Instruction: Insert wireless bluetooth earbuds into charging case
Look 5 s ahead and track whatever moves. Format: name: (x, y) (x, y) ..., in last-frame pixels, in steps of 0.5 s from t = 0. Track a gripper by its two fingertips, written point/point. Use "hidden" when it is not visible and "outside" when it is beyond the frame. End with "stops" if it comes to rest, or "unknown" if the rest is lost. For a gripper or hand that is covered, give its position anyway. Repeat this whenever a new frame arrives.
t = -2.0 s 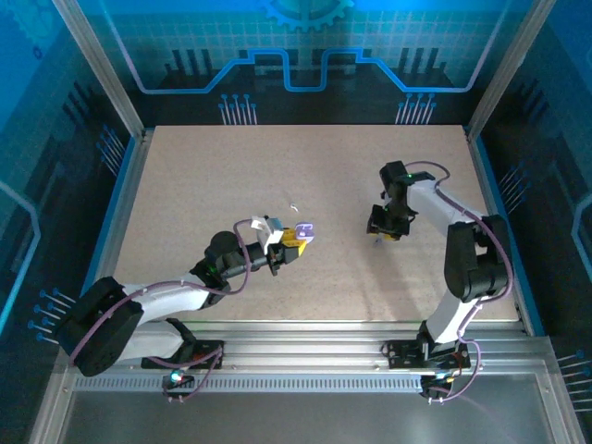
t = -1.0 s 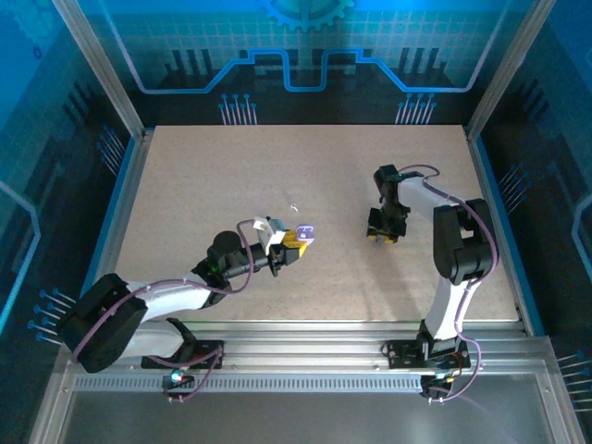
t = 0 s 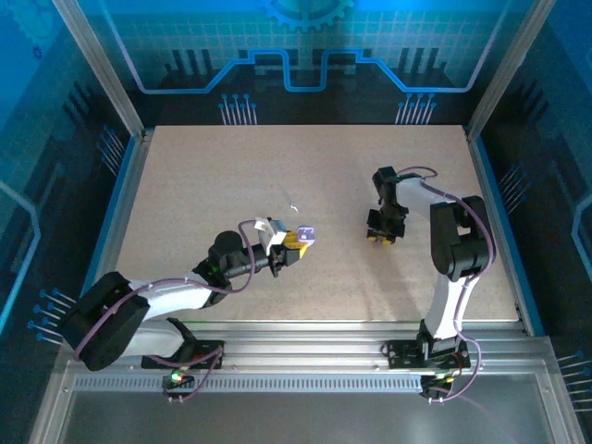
purple charging case: (305, 235) (305, 236) (308, 240) (316, 242) (326, 233) (327, 229) (328, 226) (329, 222) stops
purple earbud: (377, 241) (378, 241) (373, 239) (360, 231) (344, 228) (334, 225) (334, 224) stops
robot's left gripper: (303, 238)/(306, 243) (303, 238)/(306, 243) (305, 242)/(308, 247) (315, 243)/(318, 248) (324, 236)/(326, 240) (325, 232)/(328, 236) (327, 226)/(330, 230) (327, 224)/(330, 228) stops
robot's right gripper: (376, 238)/(385, 241) (378, 239)/(384, 241) (376, 234)/(382, 236) (363, 224)/(369, 226) (347, 217)/(353, 219) (338, 212)/(344, 214) (339, 207)/(345, 209) (338, 210)/(344, 211) (338, 209)/(344, 211) stops

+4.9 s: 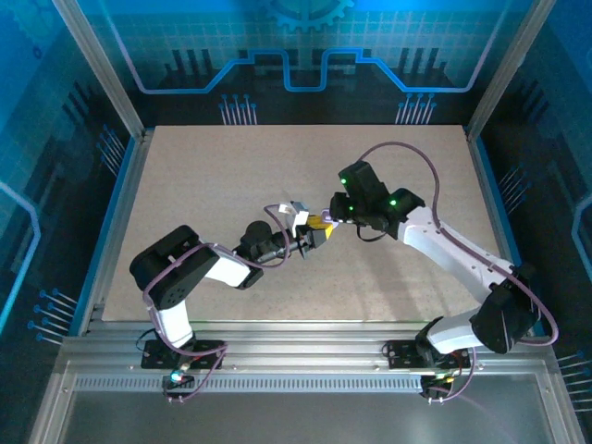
robot's right gripper: (338, 203)/(344, 205) (340, 206)/(345, 207) (342, 205)/(348, 206) (341, 200)/(347, 202) (343, 200)/(349, 202) (343, 198)/(348, 199) (341, 201)/(347, 202) (339, 204)/(345, 206) (338, 205)/(346, 206) (339, 204)/(350, 206) (350, 204)/(360, 206)

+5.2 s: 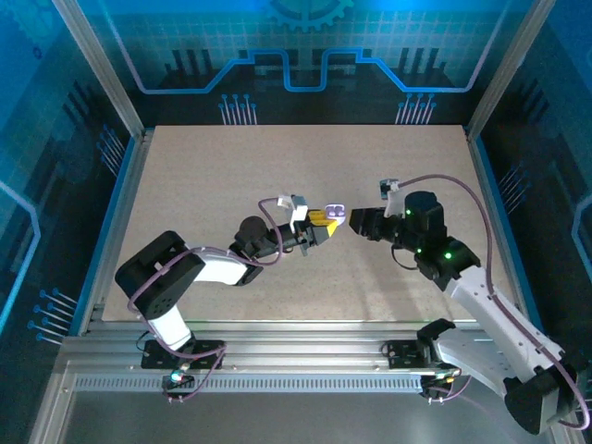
purple charging case: (335, 215) (334, 221) (334, 224) (333, 224) (332, 225) (332, 225) (332, 225) (333, 226) (333, 227) (332, 228) (339, 230)
purple earbud: (339, 213) (338, 221) (337, 224) (337, 225) (337, 225) (337, 226) (337, 226) (337, 227) hidden hidden hidden
robot's left gripper: (334, 216)/(336, 220) (333, 223)/(335, 229) stops
robot's right gripper: (352, 208)/(361, 209) (351, 216)/(360, 212) (345, 233)/(352, 216) (343, 239)/(345, 218) (344, 240)/(346, 218) (347, 234)/(352, 212) (339, 235)/(342, 213) (336, 236)/(338, 216) (341, 237)/(343, 218) (337, 232)/(338, 220) (337, 228)/(337, 223)

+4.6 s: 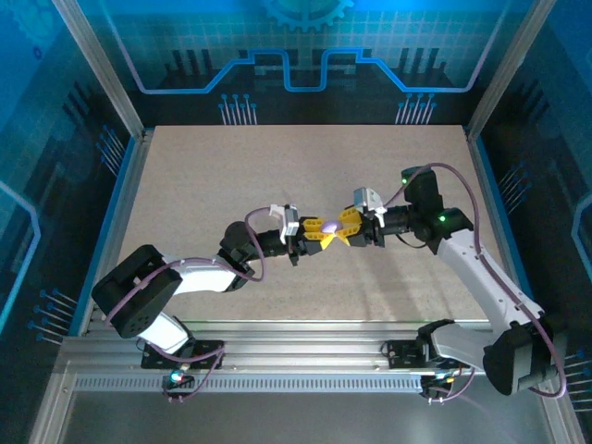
purple charging case: (332, 228) (340, 231) (348, 233) (356, 235) (361, 237) (366, 238) (371, 235) (376, 233) (385, 229) (390, 228) (392, 226)
robot's left gripper: (331, 226)/(333, 232) (330, 226)/(332, 233) (324, 220)/(331, 241) (310, 217)/(323, 240) (297, 220)/(314, 242) (291, 220)/(312, 243) (289, 220)/(311, 244) (288, 219)/(311, 243) (290, 218)/(313, 242) stops
robot's right gripper: (337, 230)/(338, 220) (337, 229)/(337, 223) (351, 230)/(352, 226) (364, 234)/(366, 231) (370, 238)/(372, 236) (371, 237)/(373, 235) (371, 236)/(373, 234) (378, 232)/(381, 231) (389, 228)/(391, 228) (394, 227)/(397, 227) (396, 225)/(400, 225)

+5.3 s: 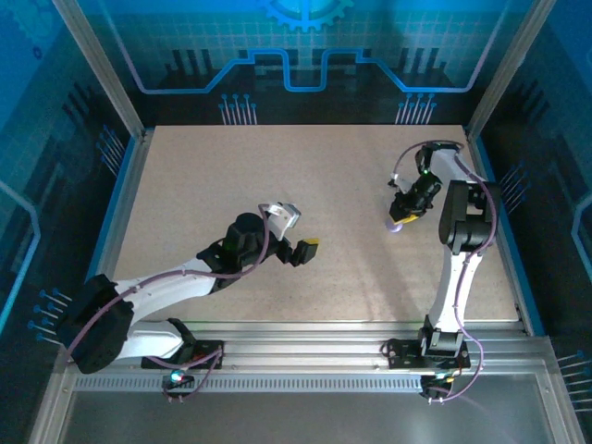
robot's left gripper: (293, 216)/(316, 240) (294, 215)/(317, 239) (281, 210)/(307, 229) (257, 208)/(286, 216) (222, 220)/(253, 218) (203, 228)/(234, 220) (202, 229)/(232, 220) (203, 233)/(233, 224) stops
robot's right gripper: (397, 224)/(404, 223) (397, 219)/(409, 218) (384, 196)/(398, 194) (349, 210)/(365, 206) (313, 227)/(330, 223) (280, 233)/(301, 229) (277, 236)/(299, 241) (275, 233)/(293, 243) (273, 235)/(289, 246) (274, 240)/(287, 249) (282, 243)/(294, 250)

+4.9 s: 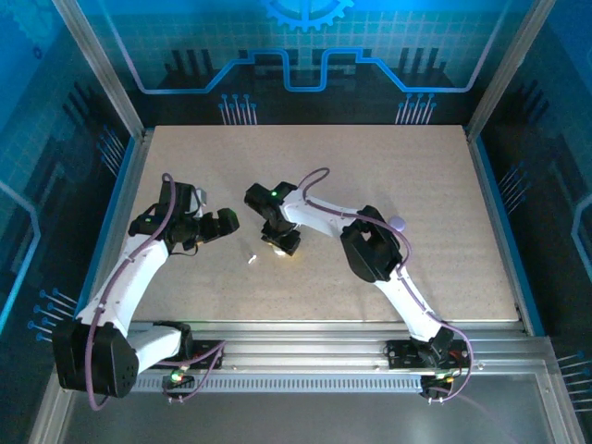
white charging case: (280, 247) (292, 243) hidden hidden hidden hidden hidden hidden hidden hidden hidden
robot's left gripper: (203, 235)/(233, 226) (209, 232)/(236, 224) (222, 228)/(247, 223) (236, 226)/(259, 226) (246, 227)/(267, 232) (261, 230)/(278, 242) (274, 235)/(286, 252) (277, 228)/(290, 247) (274, 221)/(288, 237) (277, 222)/(288, 234) (280, 225)/(285, 231)
robot's right gripper: (277, 241)/(288, 249) (291, 236)/(303, 244) (299, 234)/(311, 241) (303, 231)/(316, 237) (303, 224)/(316, 229) (301, 218)/(314, 222) (293, 216)/(305, 221) (284, 217)/(295, 223) (283, 220)/(293, 226) (278, 221)/(288, 228) (277, 219)/(289, 226)

